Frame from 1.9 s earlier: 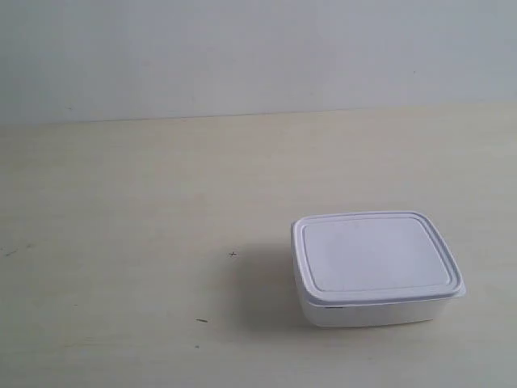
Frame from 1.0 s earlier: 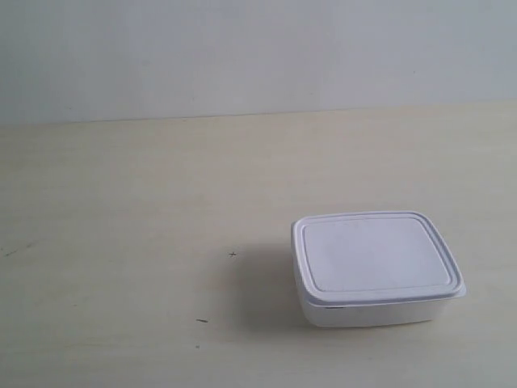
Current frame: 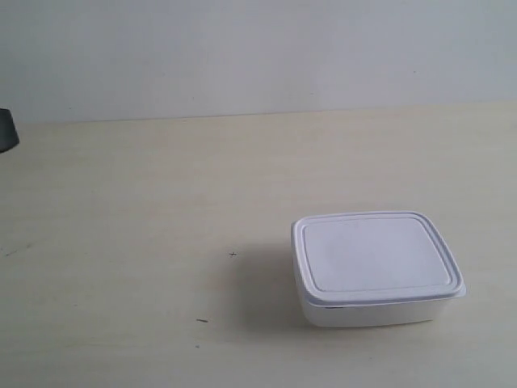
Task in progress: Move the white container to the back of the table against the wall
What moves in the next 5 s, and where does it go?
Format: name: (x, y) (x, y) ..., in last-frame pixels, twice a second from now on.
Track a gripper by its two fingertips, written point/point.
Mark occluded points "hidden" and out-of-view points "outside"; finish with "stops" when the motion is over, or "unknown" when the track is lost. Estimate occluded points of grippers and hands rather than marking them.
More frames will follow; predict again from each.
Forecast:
white lidded container: (376, 269) (376, 269) (376, 269) (376, 269) (376, 269) (376, 269) (376, 269) (374, 266) (369, 253) (365, 236) (356, 216)
robot's left gripper: (11, 122)/(11, 122) (21, 70)/(21, 70) (89, 158)/(89, 158) (290, 307)/(291, 307) (353, 367)/(354, 367) (352, 351)/(353, 351) (367, 362)/(367, 362) (332, 329)/(333, 330) (315, 304)/(316, 304) (310, 271)/(310, 271) (309, 275)/(310, 275)
robot's right gripper: outside outside outside (439, 310)/(439, 310) (432, 378)/(432, 378) (447, 359)/(447, 359) (439, 350)/(440, 350) (427, 318)/(428, 318) (409, 301)/(410, 301) (389, 281)/(390, 281) (369, 258)/(369, 258)

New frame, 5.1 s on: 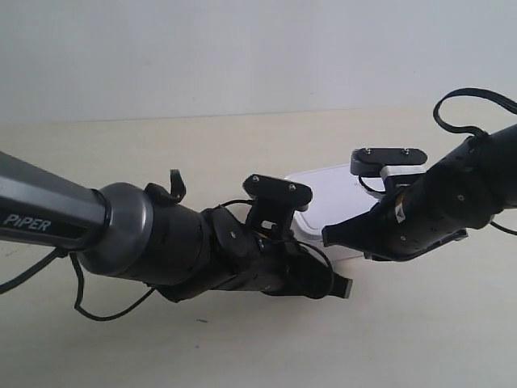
white lidded container: (354, 213) (350, 202) (347, 195) (343, 186) (336, 168) (328, 152) (321, 142) (314, 134) (307, 126) (302, 119) (301, 116)
robot's left gripper: (309, 270)/(309, 270) (321, 235)/(321, 235) (306, 221)/(307, 222) (302, 212)/(302, 213) (297, 198)/(297, 198) (290, 180)/(291, 180) (284, 163)/(284, 163) (259, 153)/(260, 153) (255, 149)/(255, 149) stops
robot's right gripper: (365, 252)/(365, 252) (359, 237)/(359, 237) (376, 231)/(376, 231) (367, 217)/(368, 217) (348, 198)/(348, 198) (345, 178)/(346, 178) (338, 167)/(338, 167) (330, 157)/(330, 157) (320, 149)/(321, 149) (309, 140)/(310, 140) (308, 135)/(308, 135)

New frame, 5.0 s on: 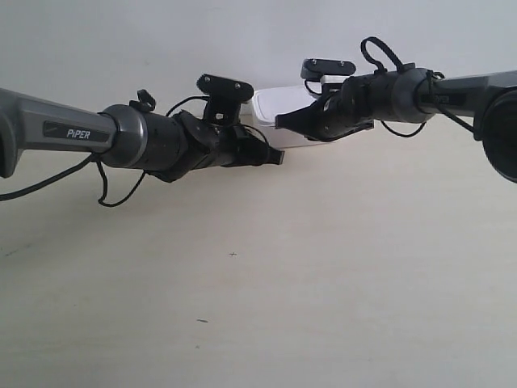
robot's left gripper: (254, 145)/(254, 145) (254, 145)/(254, 145) (254, 144)/(254, 144) (257, 158)/(257, 159) (214, 110)/(215, 110) (106, 113)/(106, 114) outside outside outside outside outside
robot's right gripper: (308, 135)/(308, 135) (305, 143)/(306, 143) (304, 141)/(305, 141) (316, 133)/(316, 133) (351, 109)/(351, 109) (448, 31)/(448, 31) outside stops

